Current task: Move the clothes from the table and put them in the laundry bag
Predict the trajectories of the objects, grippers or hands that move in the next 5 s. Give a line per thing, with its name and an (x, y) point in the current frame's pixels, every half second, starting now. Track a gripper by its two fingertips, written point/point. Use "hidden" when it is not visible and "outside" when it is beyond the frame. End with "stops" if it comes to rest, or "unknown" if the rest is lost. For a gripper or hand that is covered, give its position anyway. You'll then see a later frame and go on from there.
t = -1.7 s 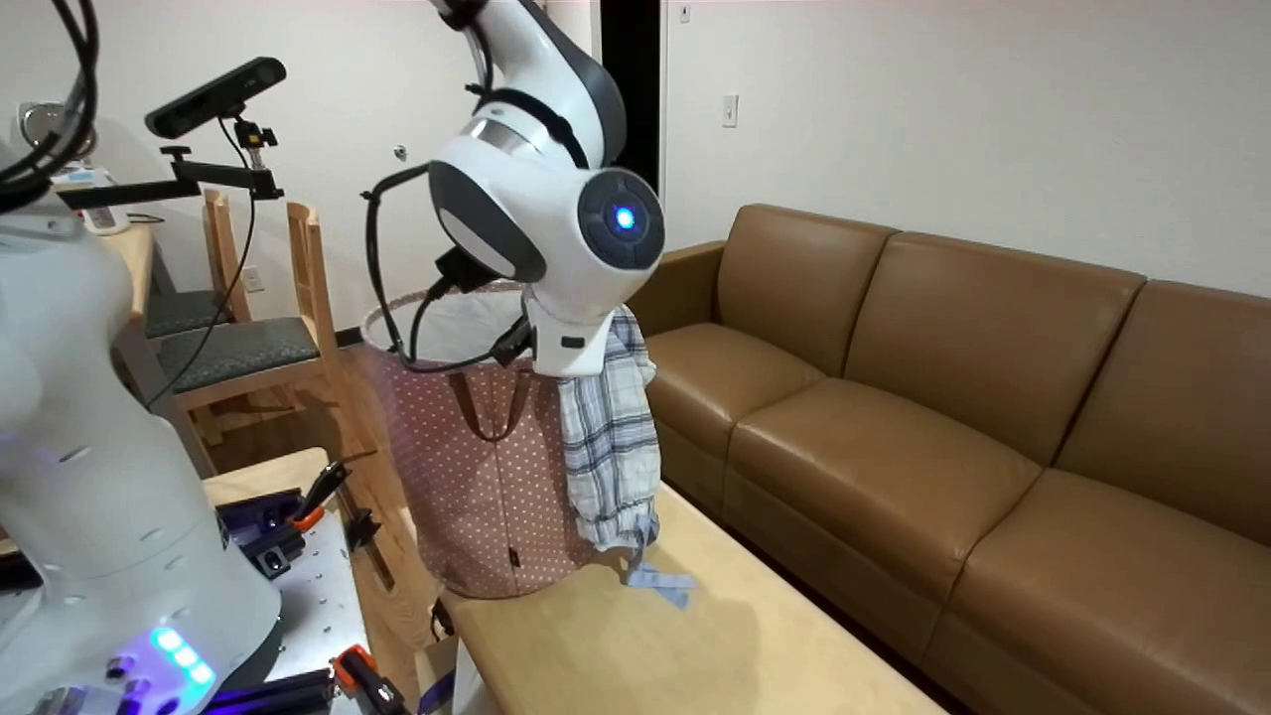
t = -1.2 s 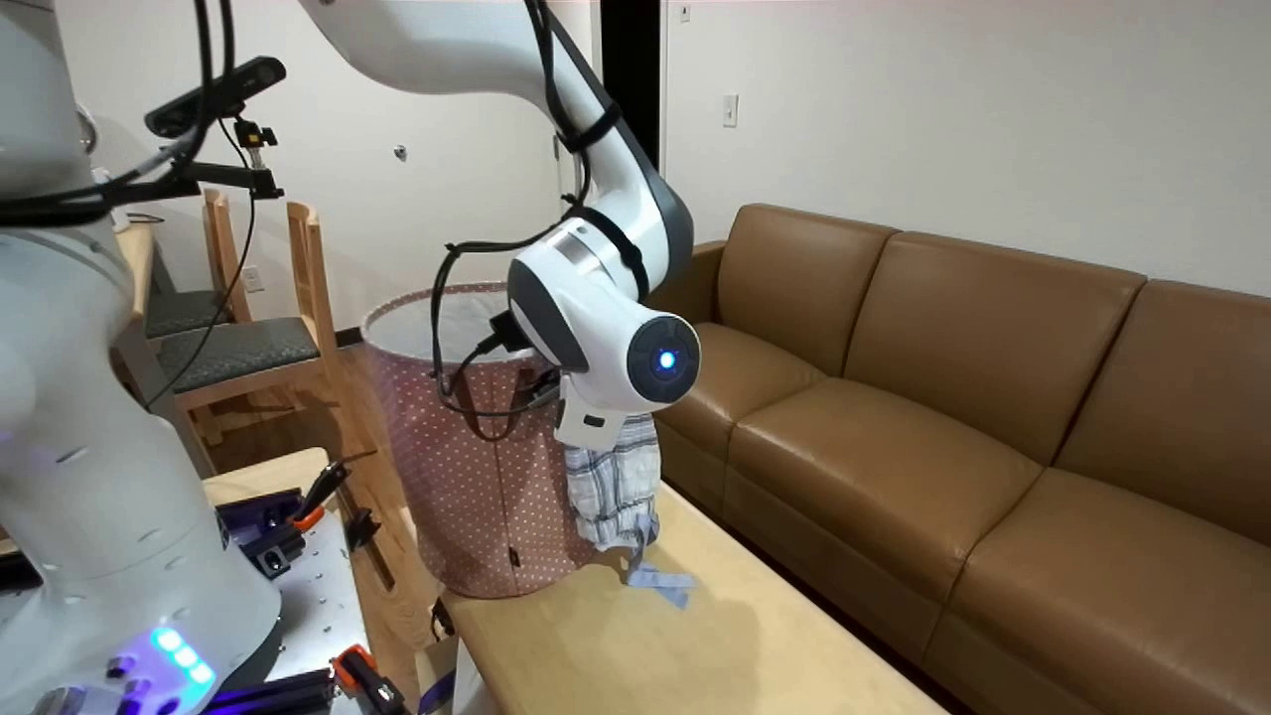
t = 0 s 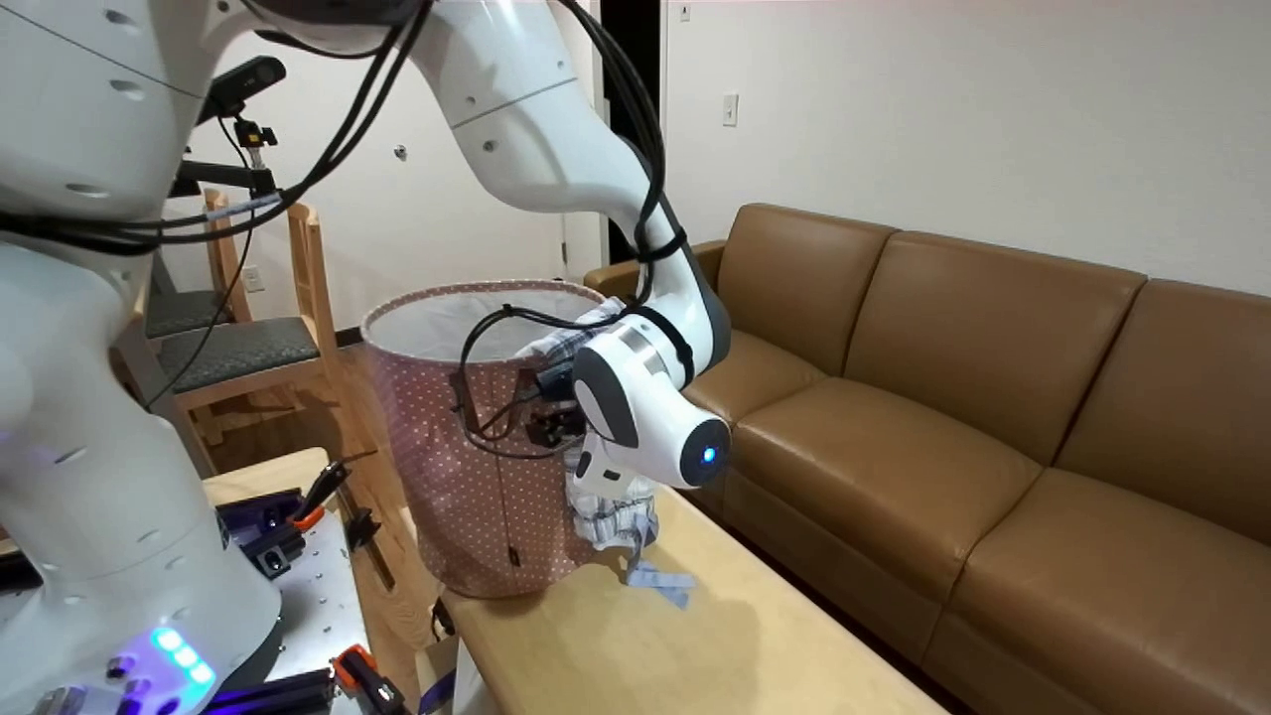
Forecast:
blue and white plaid garment: (608, 433) (604, 431) (601, 429) (598, 427) (598, 427) (601, 422) (616, 411) (592, 357) (558, 360) (571, 376) (582, 381)
gripper: (534, 421)/(583, 398) (534, 443)/(582, 424) (546, 437)/(581, 421) (560, 430)/(572, 424) (569, 429)/(572, 428) (602, 409)/(604, 408) (607, 334)/(609, 332) (565, 254)/(566, 252) (464, 263)/(465, 261) (456, 370)/(459, 367) (478, 389)/(494, 377)

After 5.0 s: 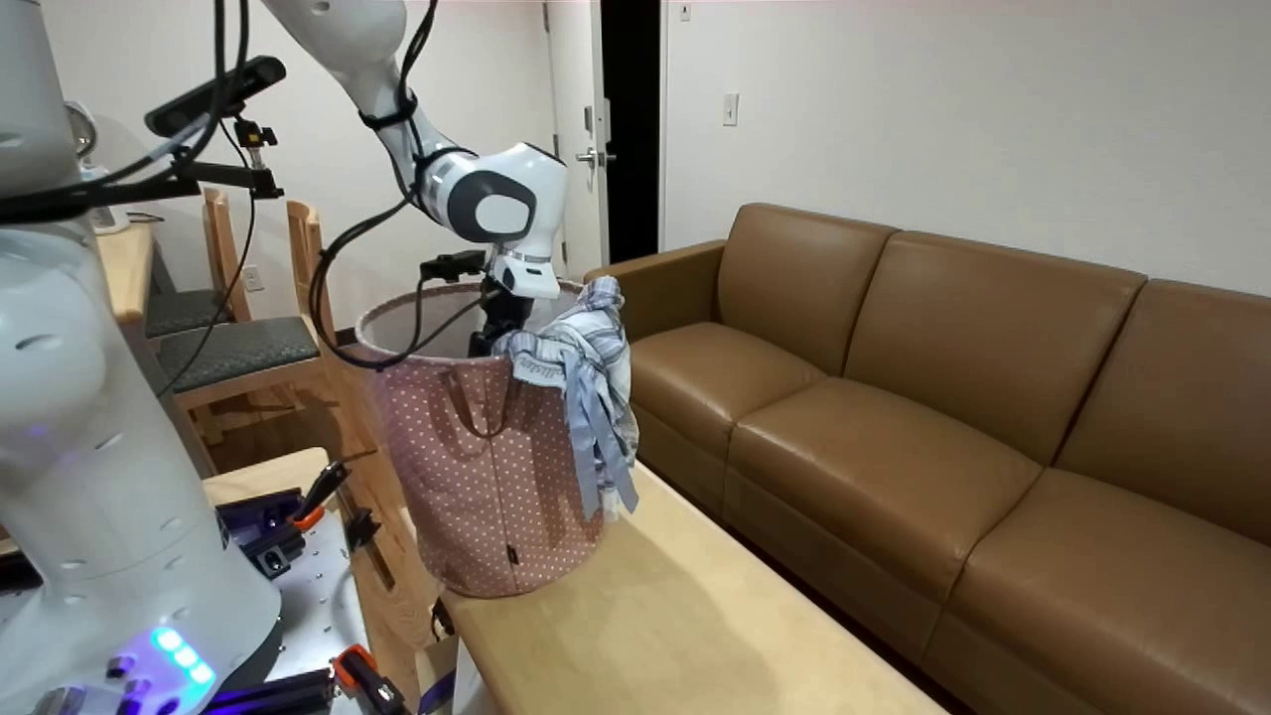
gripper: (478, 389)/(494, 377) (448, 343)/(467, 327) (449, 302)/(477, 278) (481, 354)/(531, 323) (501, 373)/(557, 349) (525, 409)/(580, 386) (545, 425)/(595, 396) (575, 422)/(618, 385) (589, 427)/(630, 392) (602, 426)/(623, 408) (620, 406)/(623, 403)

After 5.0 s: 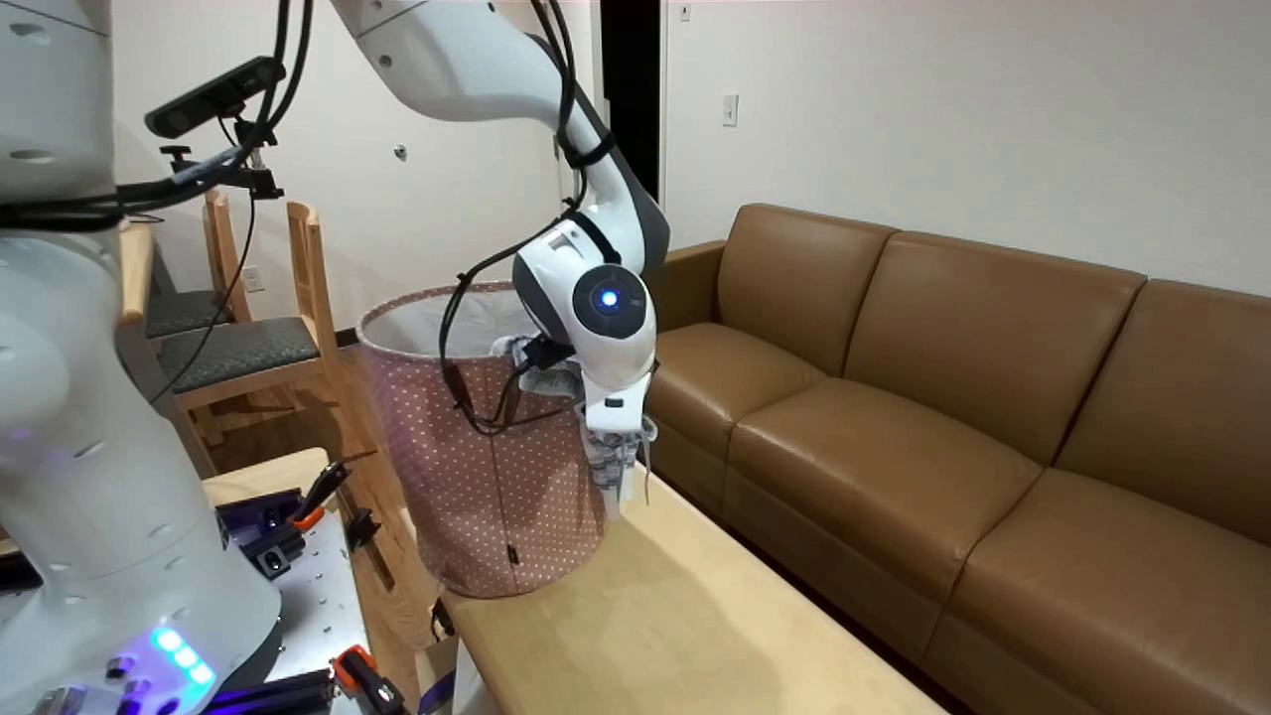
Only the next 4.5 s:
blue and white plaid garment: (594, 383) (572, 368) (550, 352) (536, 345) (553, 373) (571, 401) (578, 413) stops
gripper: (620, 406)/(623, 403) (635, 311)/(639, 307) (565, 209)/(566, 204) (465, 269)/(466, 265) (490, 381)/(493, 375) (465, 403)/(481, 386) (418, 318)/(441, 312) (444, 278)/(468, 274) (478, 302)/(503, 292) (490, 301)/(494, 299)

